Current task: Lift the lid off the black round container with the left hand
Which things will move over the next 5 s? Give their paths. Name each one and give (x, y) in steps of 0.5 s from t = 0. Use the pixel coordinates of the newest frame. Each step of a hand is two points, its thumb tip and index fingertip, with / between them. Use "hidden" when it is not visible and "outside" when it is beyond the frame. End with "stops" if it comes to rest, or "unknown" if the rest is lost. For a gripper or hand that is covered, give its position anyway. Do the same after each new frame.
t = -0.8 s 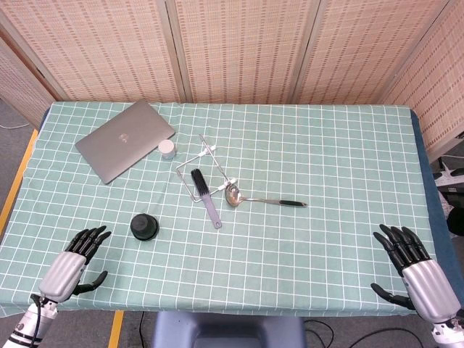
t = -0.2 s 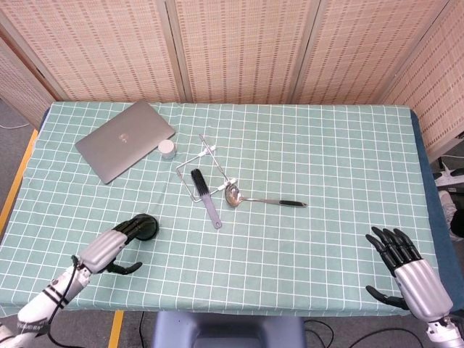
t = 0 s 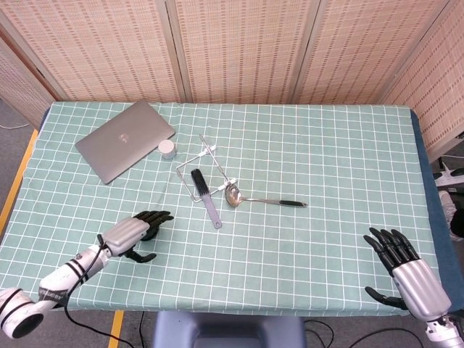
black cup-shaped lid: (144, 226) (144, 226) (144, 226) (141, 227) (138, 227) (136, 225) (145, 212) (148, 194) (144, 206) (139, 224) (130, 222)
black round container base: (146, 228) (146, 228) (146, 228) (142, 228) (138, 228) (137, 227) (150, 214) (159, 194) (152, 207) (142, 226) (132, 223)
left robot hand: (155, 255)/(173, 217) (155, 241)/(178, 210) (147, 245)/(168, 215) (143, 244)/(161, 217) (139, 244)/(155, 218) (136, 242)/(153, 216) (144, 226)/(160, 201) (148, 202)/(160, 177) (149, 211)/(157, 192) (143, 237)/(155, 214) (133, 237)/(148, 212)

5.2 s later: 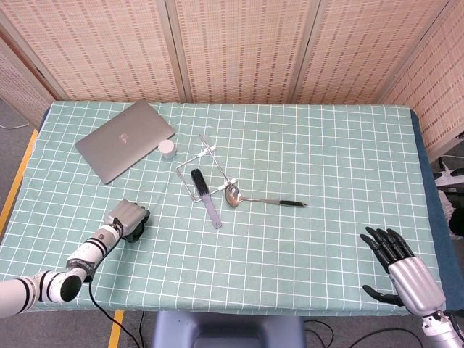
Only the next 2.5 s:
black cup-shaped lid: (131, 223) (133, 223) (133, 223) (133, 223) (131, 217) (102, 214)
left robot hand: (134, 240)/(149, 214) (131, 241)/(154, 206) (128, 240)/(152, 203) (128, 239)/(144, 213) (128, 232)/(144, 206) (100, 229)/(112, 202)

